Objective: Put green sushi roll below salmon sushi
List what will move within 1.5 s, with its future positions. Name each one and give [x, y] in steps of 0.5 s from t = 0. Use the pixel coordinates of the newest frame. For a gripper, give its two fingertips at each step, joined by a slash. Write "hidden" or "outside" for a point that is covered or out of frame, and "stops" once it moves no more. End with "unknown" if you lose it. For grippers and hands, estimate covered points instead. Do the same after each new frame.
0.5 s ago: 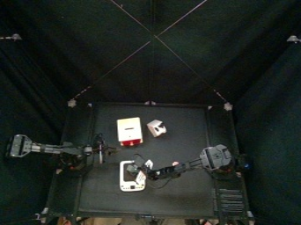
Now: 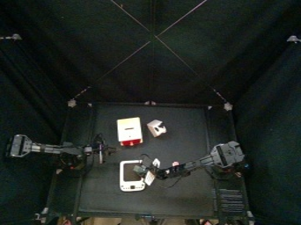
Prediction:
green sushi roll: [136, 171] [151, 179] [162, 179] [165, 181]
robot's right gripper: [137, 176]/[141, 169] [152, 186]/[154, 177] [166, 186]/[166, 177] [168, 187]/[169, 178]

